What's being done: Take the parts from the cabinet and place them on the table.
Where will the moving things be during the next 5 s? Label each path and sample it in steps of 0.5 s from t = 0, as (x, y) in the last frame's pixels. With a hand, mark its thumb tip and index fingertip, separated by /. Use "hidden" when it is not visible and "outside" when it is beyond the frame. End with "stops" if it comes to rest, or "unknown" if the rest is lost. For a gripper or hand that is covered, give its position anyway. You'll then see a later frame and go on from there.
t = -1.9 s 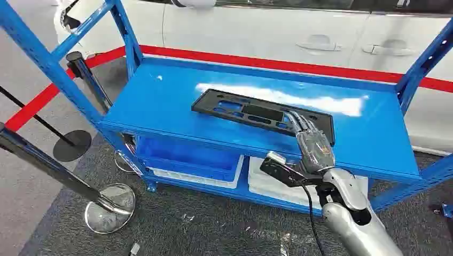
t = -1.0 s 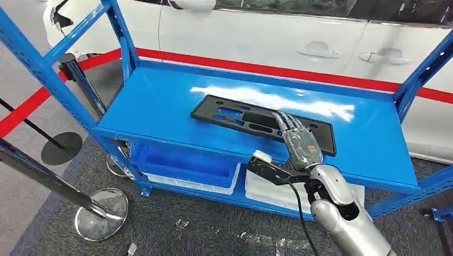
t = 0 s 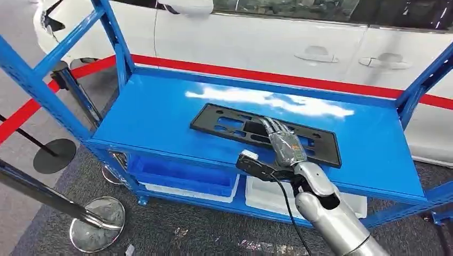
black license plate holder: (266, 134) (258, 141) (262, 148) (261, 149) (196, 148) (141, 140) (119, 128) (147, 116) (175, 104) (191, 94) (165, 91)
right robot hand: (265, 144)/(261, 119) (265, 146)/(263, 122) (262, 151)/(261, 128) (257, 154)/(259, 137) (208, 161)/(203, 142) (167, 160)/(158, 136) (152, 154)/(144, 124) (177, 146)/(172, 116) (202, 137)/(200, 108) (218, 130)/(219, 100) (204, 130)/(201, 96)

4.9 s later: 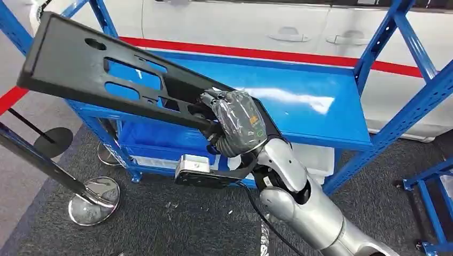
black license plate holder: (166, 92) (159, 90) (151, 87) (144, 85) (195, 77) (219, 69) (218, 65) (222, 64) stops
right robot hand: (206, 131)/(203, 96) (198, 129)/(194, 95) (189, 128)/(185, 93) (181, 126)/(176, 91) (228, 119)/(230, 87) (250, 114)/(255, 84) (250, 113)/(256, 83) (252, 112)/(259, 80) stops

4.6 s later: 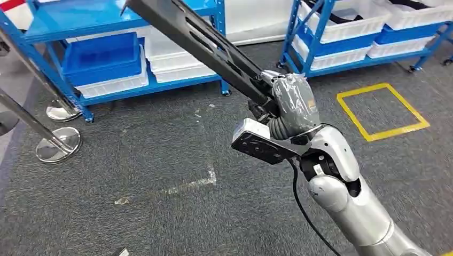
black license plate holder: (224, 59) (223, 64) (223, 68) (223, 73) (225, 75) (220, 70) (221, 68) (220, 67) (221, 67) (223, 67) (235, 58)
right robot hand: (252, 106)/(260, 75) (251, 109)/(259, 79) (250, 113)/(258, 84) (250, 117)/(258, 89) (252, 122)/(260, 94) (249, 115)/(258, 87) (250, 114)/(258, 86) (249, 112)/(258, 85) (249, 112)/(258, 85) (251, 112)/(259, 85) (259, 101)/(265, 74)

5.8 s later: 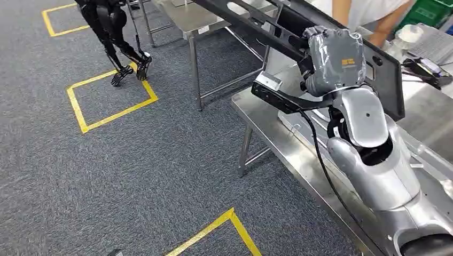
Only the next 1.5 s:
black license plate holder: (296, 38) (296, 40) (296, 63) (304, 87)
right robot hand: (302, 69)/(306, 35) (294, 63)/(298, 35) (293, 78)/(297, 57) (302, 93)/(307, 74)
human hand on the left: (356, 40)/(356, 54) (312, 25)/(313, 37) (281, 24)/(284, 34) (264, 18)/(269, 29)

